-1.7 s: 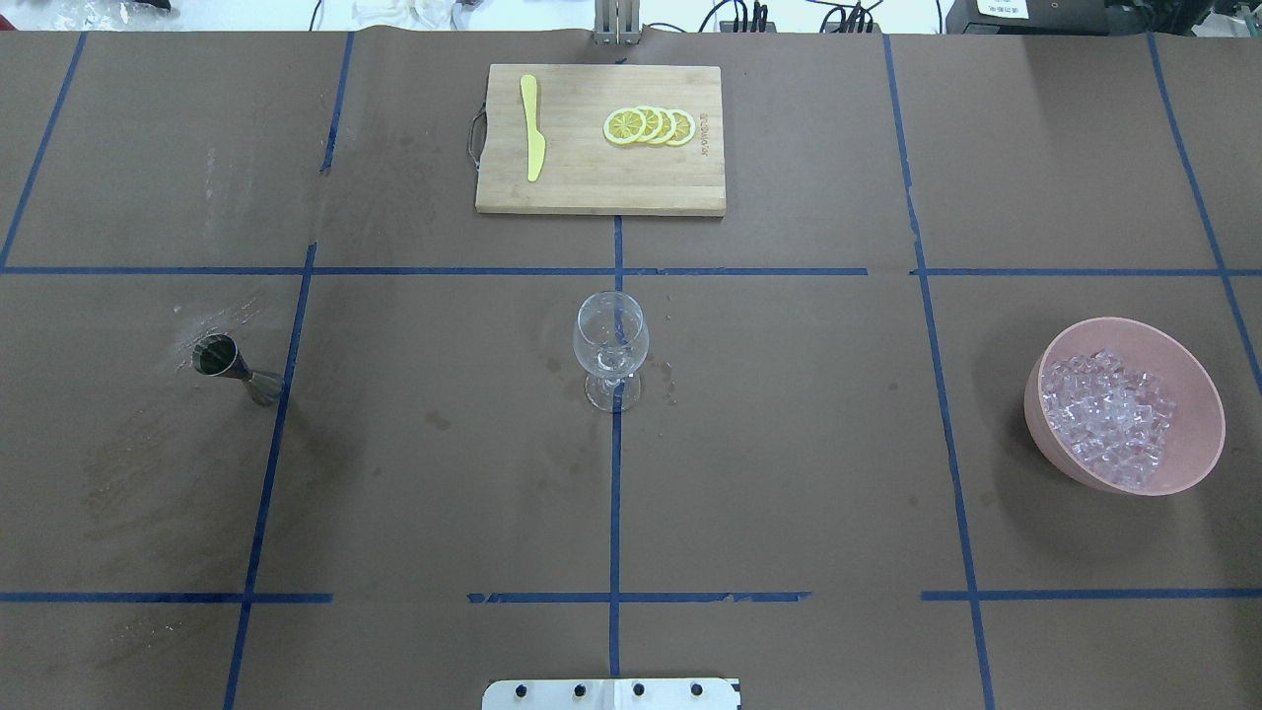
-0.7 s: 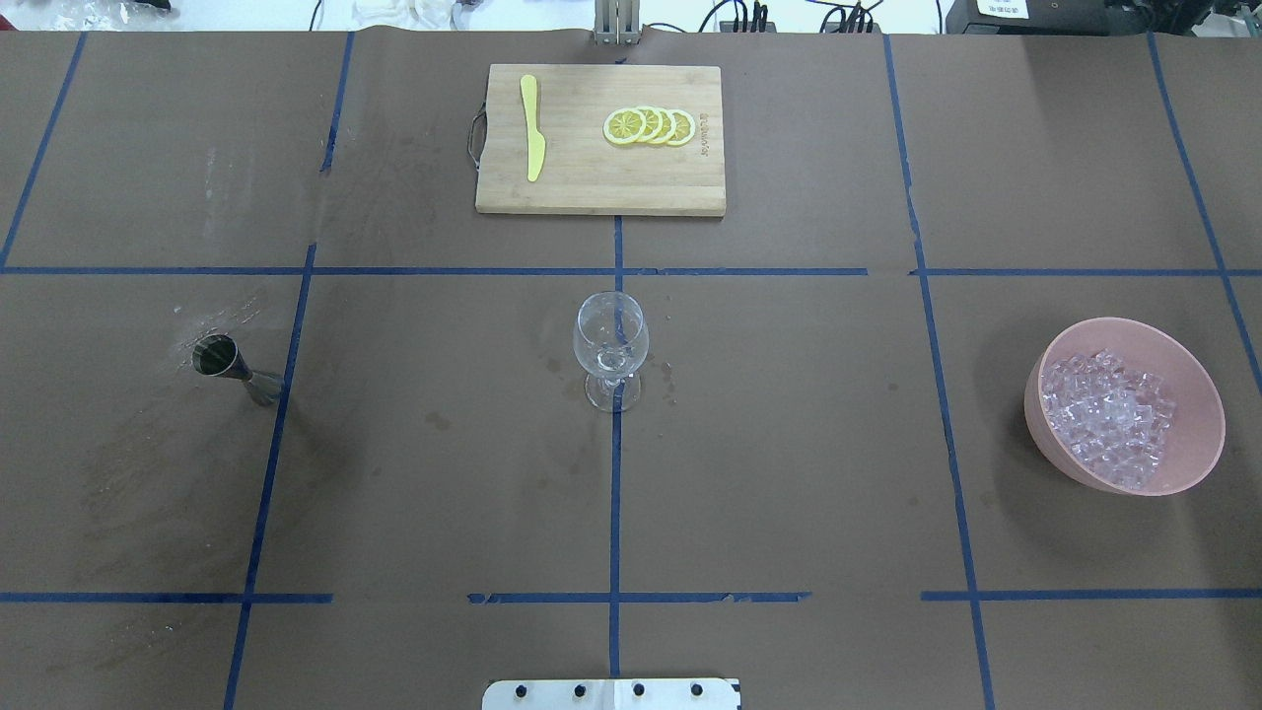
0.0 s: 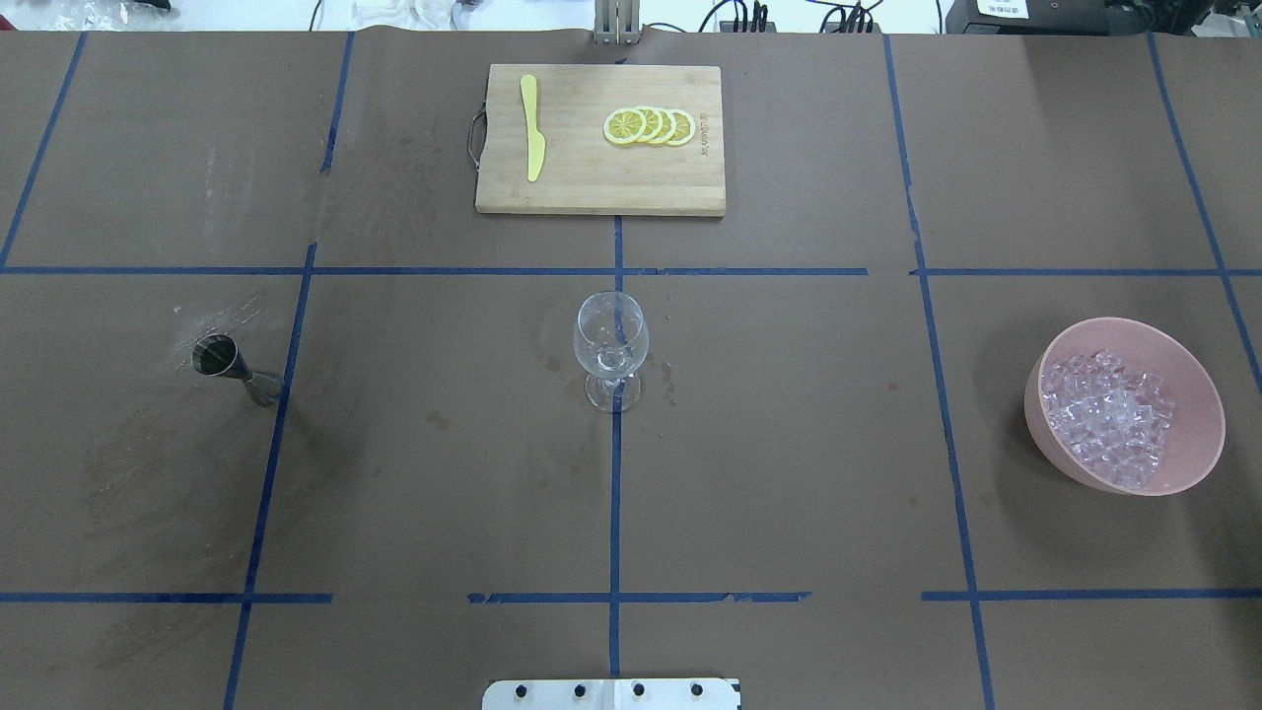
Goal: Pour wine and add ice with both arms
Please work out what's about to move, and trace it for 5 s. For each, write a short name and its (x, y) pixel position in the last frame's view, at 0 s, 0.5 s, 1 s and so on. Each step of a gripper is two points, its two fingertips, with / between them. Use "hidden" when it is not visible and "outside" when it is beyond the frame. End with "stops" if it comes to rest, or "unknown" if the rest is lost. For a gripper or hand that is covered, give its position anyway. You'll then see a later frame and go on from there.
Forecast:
robot's left gripper: outside outside outside/(49, 204) (84, 261)/(161, 278) (132, 319)/(211, 331) (161, 344)/(240, 354) (195, 354)/(269, 362) (225, 357)/(286, 364) (231, 355)/(274, 360) stops

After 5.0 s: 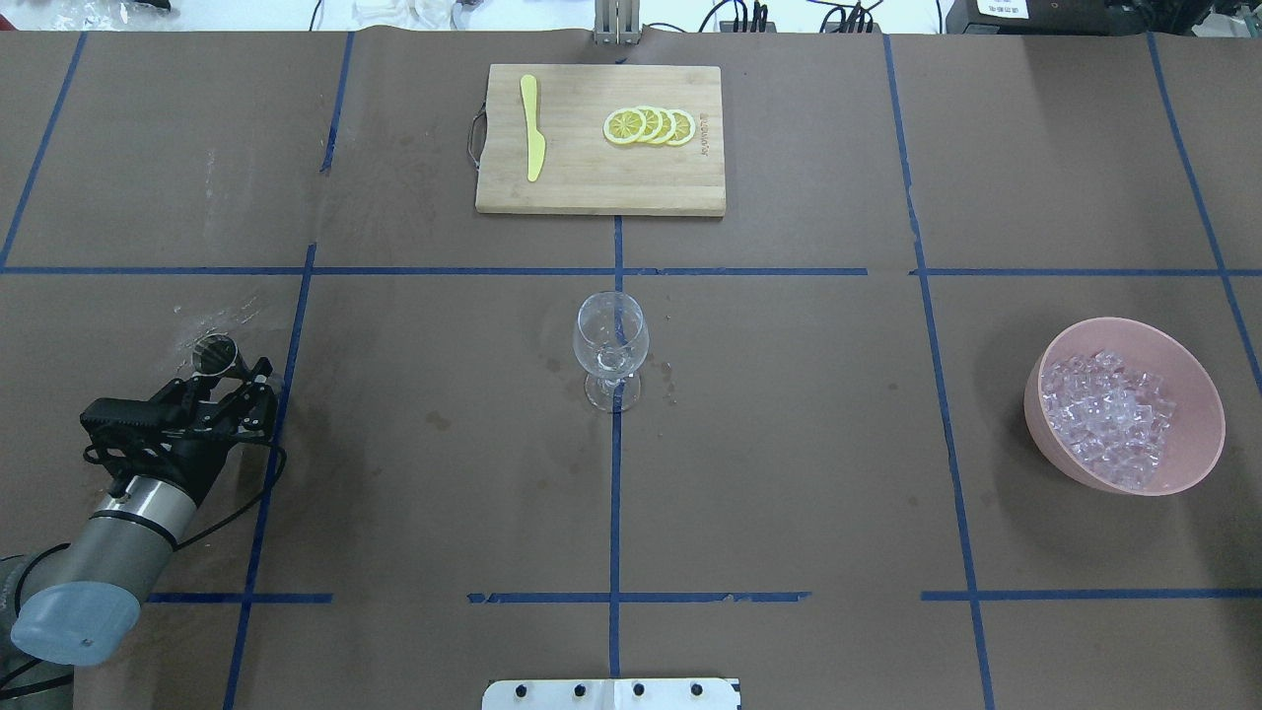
steel jigger: (235, 369) (235, 369) (232, 365) (227, 359) (244, 349) (323, 332) (416, 313) (465, 309) (504, 308) (542, 307) (539, 300)
robot's left gripper: (227, 358)/(268, 362) (227, 359)/(268, 363) (239, 359)/(261, 361) (240, 352)/(257, 353) (256, 338)/(273, 342) (334, 314)/(352, 324) (452, 286)/(471, 297) (507, 287)/(525, 299) (530, 290)/(544, 304) (531, 283)/(542, 298) (524, 271)/(533, 287)

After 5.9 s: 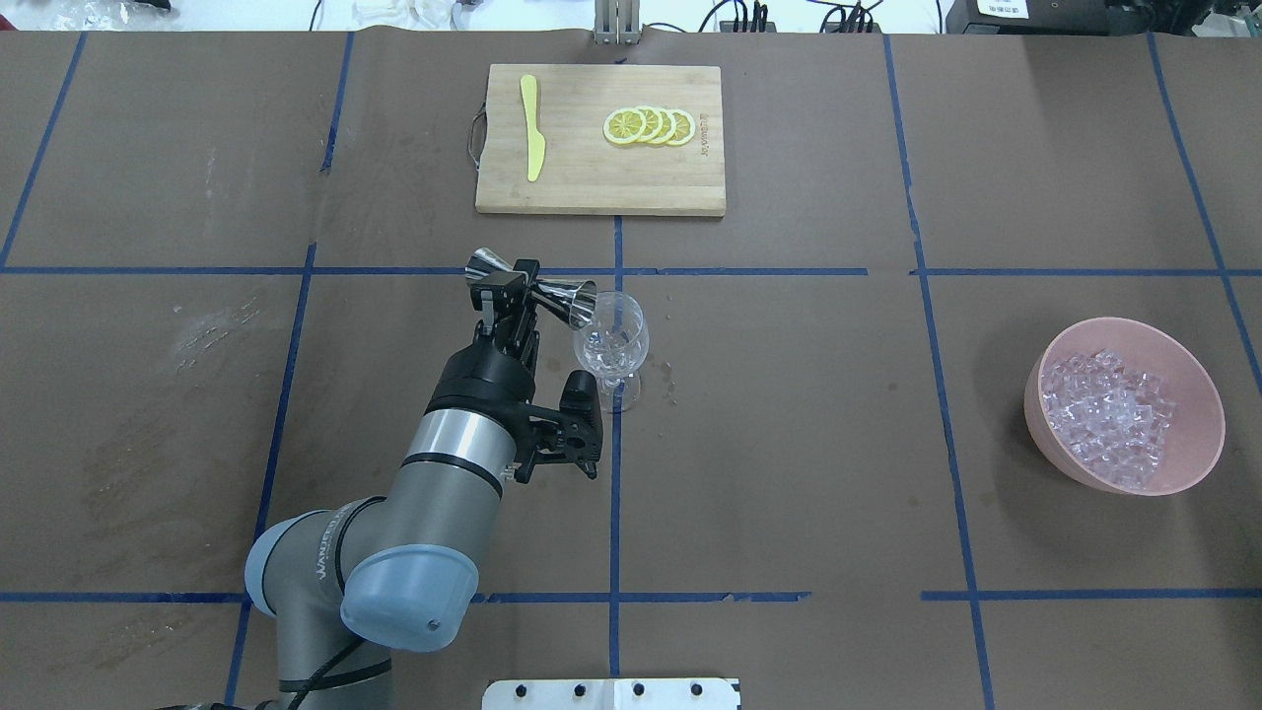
steel jigger: (532, 288) (546, 281) (556, 272) (558, 259) (525, 259) (438, 282) (353, 301) (288, 323) (233, 344) (236, 362) (238, 381)
robot's left gripper: (531, 259)/(534, 274) (548, 252)/(547, 268) (563, 241)/(559, 257) (562, 221)/(561, 237) (533, 223)/(542, 241) (415, 257)/(432, 271) (337, 268)/(357, 279) (264, 301)/(284, 307) (241, 333)/(259, 336) (244, 356)/(261, 359) (251, 370)/(271, 373)

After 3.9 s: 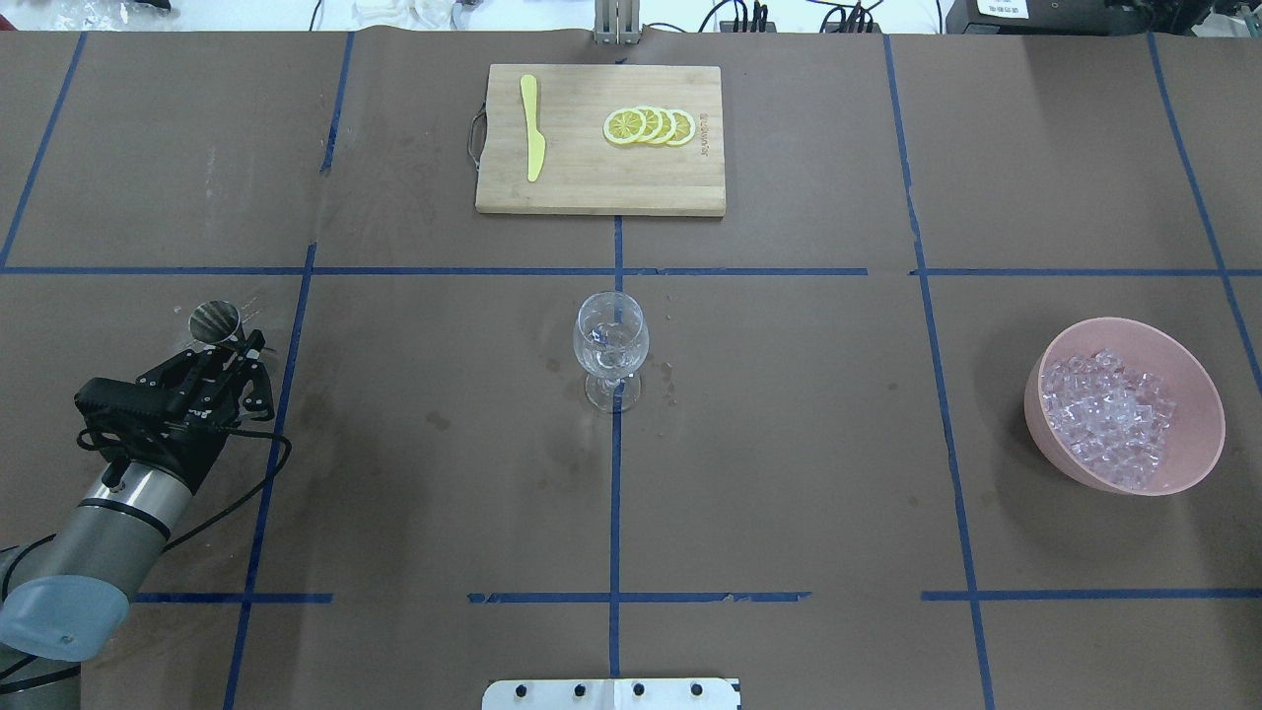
steel jigger: (233, 341) (235, 360) (238, 378) stops
robot's left gripper: (242, 329)/(260, 332) (242, 353)/(259, 356) (251, 369)/(269, 372) (242, 371)/(280, 377) (195, 354)/(271, 362) (189, 332)/(268, 341) (181, 267)/(260, 291) (74, 159)/(159, 204) outside outside outside

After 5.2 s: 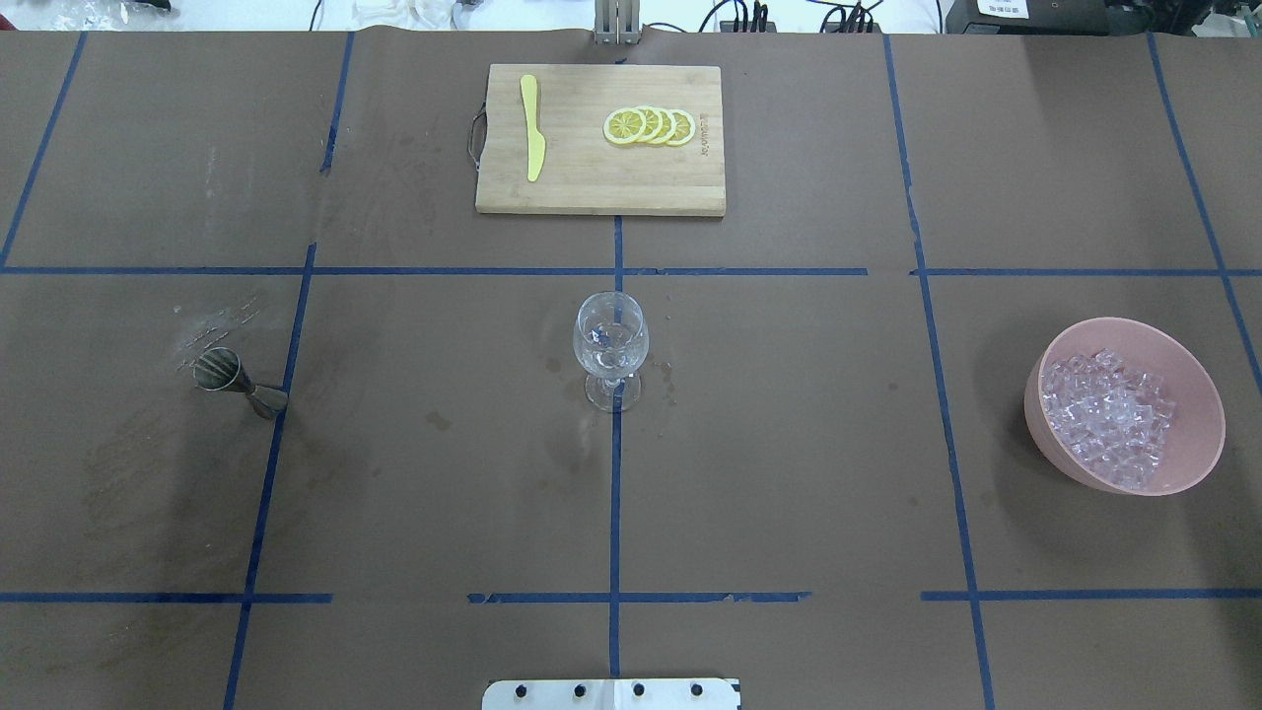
clear ice cube: (1104, 412) (1104, 412) (1104, 412) (1104, 412) (1104, 412) (1104, 412) (1086, 384) (952, 352) (794, 319) (650, 297) hidden
robot's right gripper: outside outside (1142, 363)/(1219, 357) (1114, 386)/(1174, 379) (1110, 400)/(1163, 392) (1119, 401)/(1141, 397) (1107, 378)/(1128, 374) (1022, 340)/(1044, 336) (855, 334)/(882, 331) (659, 332)/(688, 332) (592, 335)/(621, 334)

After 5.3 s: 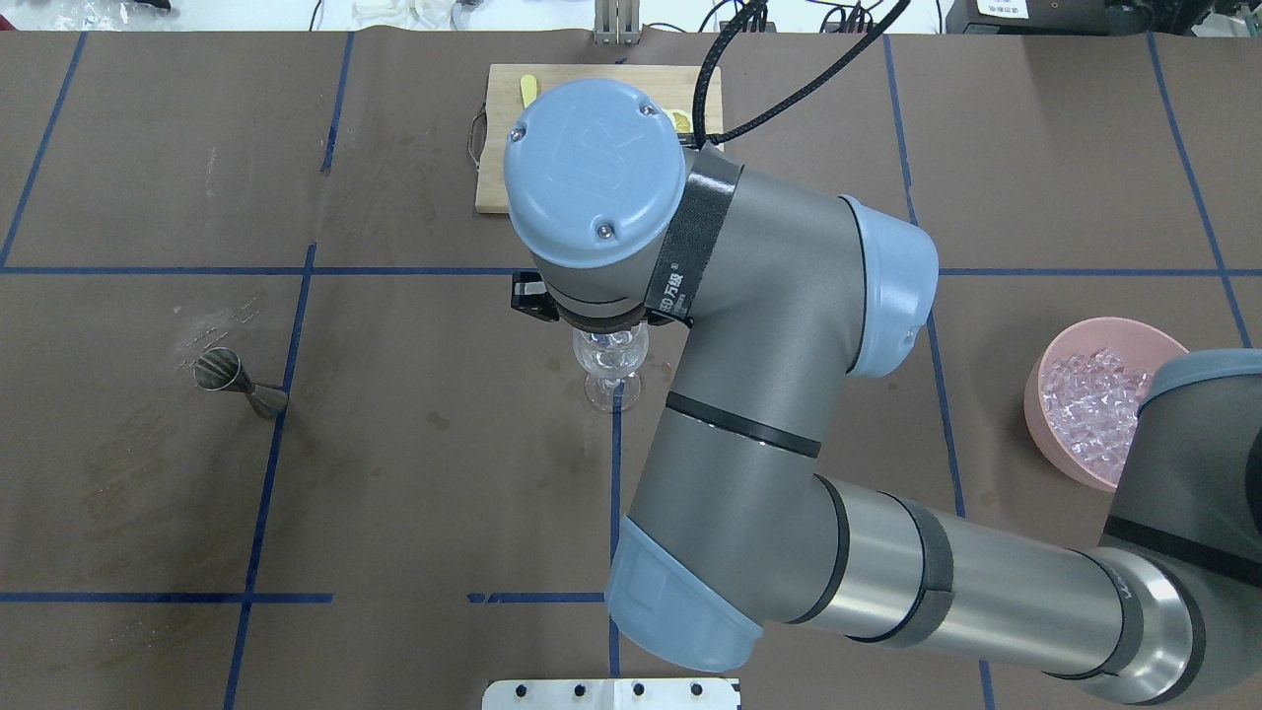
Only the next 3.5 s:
robot's right gripper: (588, 340)/(624, 339) (559, 340)/(653, 337) (644, 308)/(742, 302) (908, 259)/(997, 229) (1225, 283)/outside outside outside outside

